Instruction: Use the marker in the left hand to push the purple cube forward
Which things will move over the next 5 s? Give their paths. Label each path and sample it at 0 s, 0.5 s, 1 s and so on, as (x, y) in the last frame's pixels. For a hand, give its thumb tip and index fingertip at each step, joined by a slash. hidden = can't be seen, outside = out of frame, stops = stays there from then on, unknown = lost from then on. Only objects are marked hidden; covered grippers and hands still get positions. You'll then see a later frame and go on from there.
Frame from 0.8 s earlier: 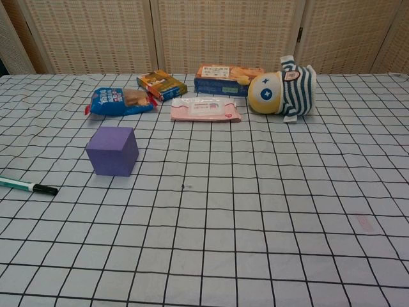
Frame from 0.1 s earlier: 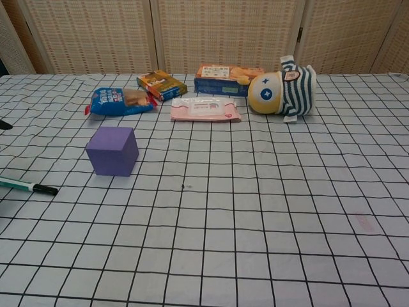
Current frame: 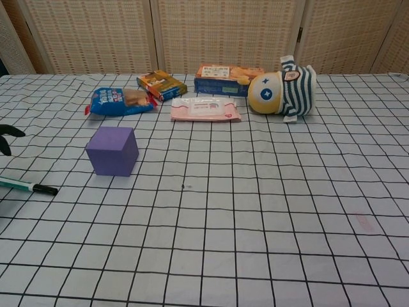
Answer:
green marker with black cap: (24, 186) (24, 186) (24, 186) (23, 186) (24, 183) (29, 159) (46, 146) (70, 145) (96, 143) (124, 146) (145, 149)
purple cube: (113, 151) (113, 151) (113, 151) (113, 151) (112, 152) (112, 152) (113, 152) (123, 151) (148, 152) (174, 156) (194, 159)
left robot hand: (0, 173)/(9, 154) (3, 187)/(31, 164) (12, 190)/(32, 176) (14, 189)/(27, 180) (14, 186)/(23, 178) (19, 165)/(23, 155) (40, 151)/(40, 143) (67, 150)/(65, 141) (91, 147)/(90, 139) (115, 149)/(115, 140) (133, 151)/(132, 141)

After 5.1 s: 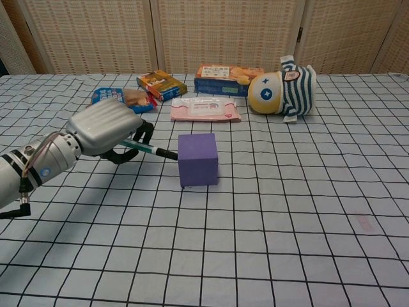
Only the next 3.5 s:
green marker with black cap: (149, 149) (178, 154) (200, 157) (217, 158) (195, 141) (103, 121) (56, 137) (61, 149)
purple cube: (198, 160) (226, 161) (243, 159) (251, 157) (254, 156) stops
left robot hand: (137, 151)/(135, 141) (164, 154)/(163, 143) (184, 156)/(184, 145) (201, 157)/(201, 146) (180, 143)/(180, 131) (93, 125)/(91, 115) (47, 143)/(49, 128) (44, 158)/(67, 122)

